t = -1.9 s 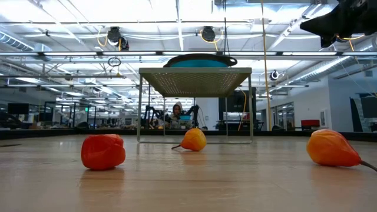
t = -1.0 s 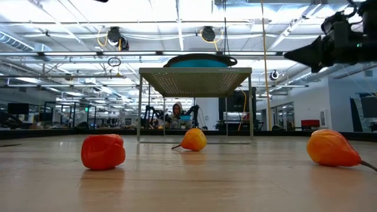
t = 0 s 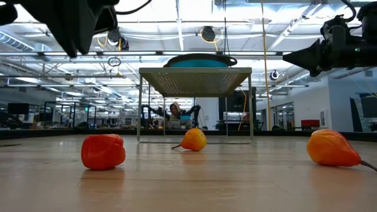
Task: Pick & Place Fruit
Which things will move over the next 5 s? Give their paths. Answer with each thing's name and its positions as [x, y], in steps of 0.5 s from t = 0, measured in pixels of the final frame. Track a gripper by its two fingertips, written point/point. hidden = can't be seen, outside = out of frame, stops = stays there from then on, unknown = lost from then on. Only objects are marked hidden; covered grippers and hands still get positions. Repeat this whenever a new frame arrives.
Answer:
red bell pepper: [103, 152] [103, 152] [103, 152] [103, 152] [103, 152] [103, 152] [103, 152] [91, 151] hidden hidden hidden
robot's left gripper: [75, 56]/[82, 54] [92, 92]/[98, 90] [95, 94]/[118, 86] [84, 113]/[145, 89] [72, 143]/[149, 114] [70, 164]/[146, 139] [66, 173]/[131, 155] [80, 170]/[113, 161] [93, 100]/[121, 88] outside outside

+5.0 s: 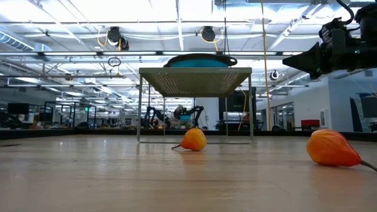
robot's left gripper: outside outside outside [197, 26]/[201, 26] [195, 28]/[200, 28] [192, 41]/[197, 38] [190, 52]/[195, 50] [189, 58]/[193, 56] [189, 58]/[193, 57] [186, 60]/[193, 58] [195, 23]/[202, 19]

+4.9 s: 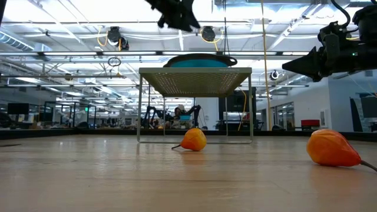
robot's left gripper: [193, 31]/[200, 28] [199, 10]/[206, 5] outside outside outside [180, 15]/outside [183, 63]/[209, 56] [185, 94]/[208, 88] [183, 119]/[205, 112] [179, 140]/[202, 134] [183, 154]/[206, 146]

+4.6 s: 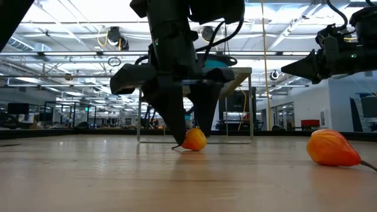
yellow-orange pear: [194, 140] [193, 140] [192, 140] [199, 133] [246, 87] [310, 1] hidden hidden hidden hidden hidden
robot's left gripper: [179, 143]/[202, 136] [183, 155]/[206, 147] [184, 155]/[207, 147] [189, 154]/[201, 150] [247, 99]/[259, 90] outside outside outside outside outside outside

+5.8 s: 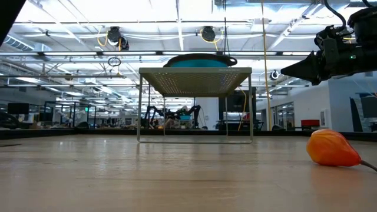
yellow-orange pear: hidden hidden hidden [192, 20] [188, 32] hidden hidden hidden hidden hidden hidden
robot's left gripper: outside outside [212, 8]/[218, 4] [195, 23]/[199, 22] [188, 37]/[193, 35] [197, 54]/[201, 52] [195, 63]/[199, 61] [192, 67]/[197, 65] [189, 68]/[197, 65] [187, 60]/[196, 56] [185, 37]/[194, 28]

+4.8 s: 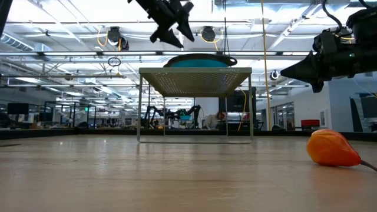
robot's left gripper: [184, 48]/[194, 41] [187, 29]/[196, 20] [189, 29]/[197, 19] [184, 26]/[193, 18] [190, 14]/[193, 10] [197, 21]/[197, 21] [196, 31]/[196, 30] [166, 19]/[166, 19] [129, 18]/[129, 17] [106, 22]/[106, 21] [95, 24]/[94, 24]
robot's right gripper: [284, 79]/[284, 79] [284, 79]/[284, 79] [284, 79]/[284, 79] [284, 69]/[284, 69] [288, 60]/[288, 60] [293, 55]/[293, 55] [294, 43]/[294, 43] [280, 35]/[280, 35] [262, 12]/[262, 12] outside outside

